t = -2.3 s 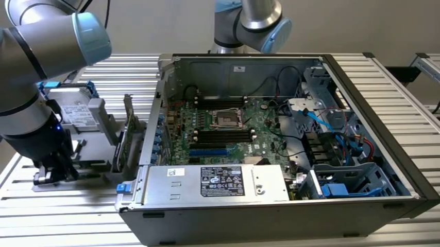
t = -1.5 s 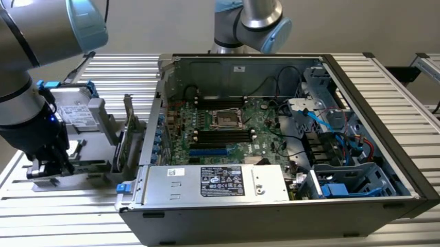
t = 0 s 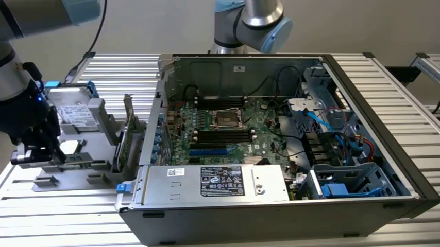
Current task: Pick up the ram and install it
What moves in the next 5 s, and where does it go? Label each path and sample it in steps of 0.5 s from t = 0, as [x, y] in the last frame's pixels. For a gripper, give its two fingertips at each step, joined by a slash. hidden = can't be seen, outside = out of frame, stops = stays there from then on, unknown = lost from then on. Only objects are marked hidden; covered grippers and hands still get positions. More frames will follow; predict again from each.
green RAM stick: [54, 161] [48, 156] [44, 151] [41, 145] [38, 140] [37, 134] [38, 128] [41, 121] [47, 117] [53, 113] [60, 110]
gripper: [58, 161]/[57, 163] [54, 156]/[53, 158] [50, 151]/[49, 153] [46, 146]/[45, 149] [44, 140]/[43, 143] [44, 135]/[43, 137] [46, 129]/[45, 131] [48, 122]/[47, 124] [54, 117]/[53, 119] [60, 114]/[59, 116] [67, 111]/[66, 114]

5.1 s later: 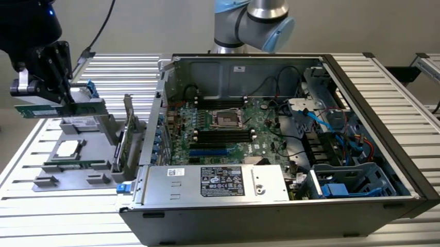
green RAM stick: [61, 110] [69, 107] [77, 104] [85, 102] [92, 99] [102, 97] [113, 95] [124, 94] [135, 92] [147, 90] [158, 87]
gripper: [68, 111]/[67, 113] [75, 108]/[74, 110] [82, 105]/[81, 107] [89, 101]/[88, 104] [98, 99]/[97, 102] [109, 98]/[108, 100] [120, 97]/[119, 99] [131, 95]/[130, 97] [142, 92]/[141, 94] [152, 90]/[152, 92] [163, 88]/[163, 90]

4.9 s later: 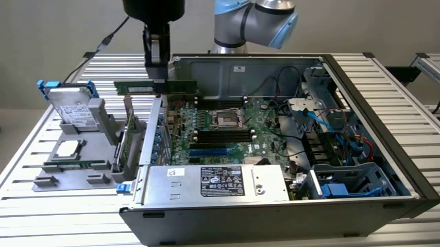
green RAM stick: [156, 88] [166, 85] [177, 83] [187, 81] [196, 79] [204, 78] [211, 78] [215, 79] [219, 82] [223, 85] [224, 88]
gripper: [161, 88]/[161, 90] [171, 86]/[171, 88] [181, 84]/[182, 86] [191, 81]/[191, 83] [200, 79]/[201, 81] [209, 78]/[209, 80] [215, 78]/[215, 79] [218, 80]/[219, 81] [222, 83]/[223, 84] [226, 86]/[226, 87] [227, 88]/[227, 90]

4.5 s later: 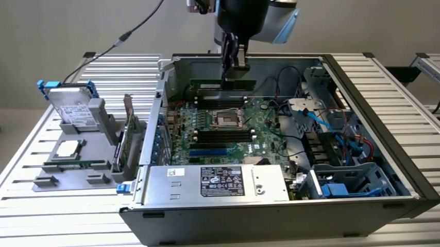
green RAM stick: [223, 85] [224, 88] [225, 90] [226, 92] [227, 94] [228, 95] [228, 97] [228, 100] [228, 104] stops
gripper: [226, 86]/[226, 87] [227, 88]/[227, 90] [228, 91]/[228, 93] [229, 93]/[229, 94] [230, 93]/[230, 95] [232, 94]/[232, 96] [231, 98]/[231, 99] [231, 101]/[231, 102] [231, 104]/[231, 105] stops

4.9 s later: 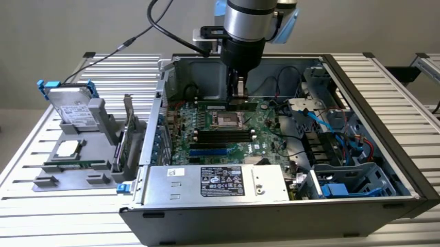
green RAM stick: [227, 107] [227, 107] [227, 107] [227, 108] [226, 111] [226, 114] [225, 116] [225, 119] [224, 122] [224, 125] [224, 127]
gripper: [230, 107]/[230, 108] [230, 107]/[230, 108] [230, 107]/[230, 108] [230, 107]/[230, 109] [229, 110]/[229, 112] [228, 113]/[228, 115] [228, 116]/[228, 118] [228, 119]/[228, 121] [227, 122]/[227, 124] [227, 125]/[227, 126] [227, 127]/[227, 129]

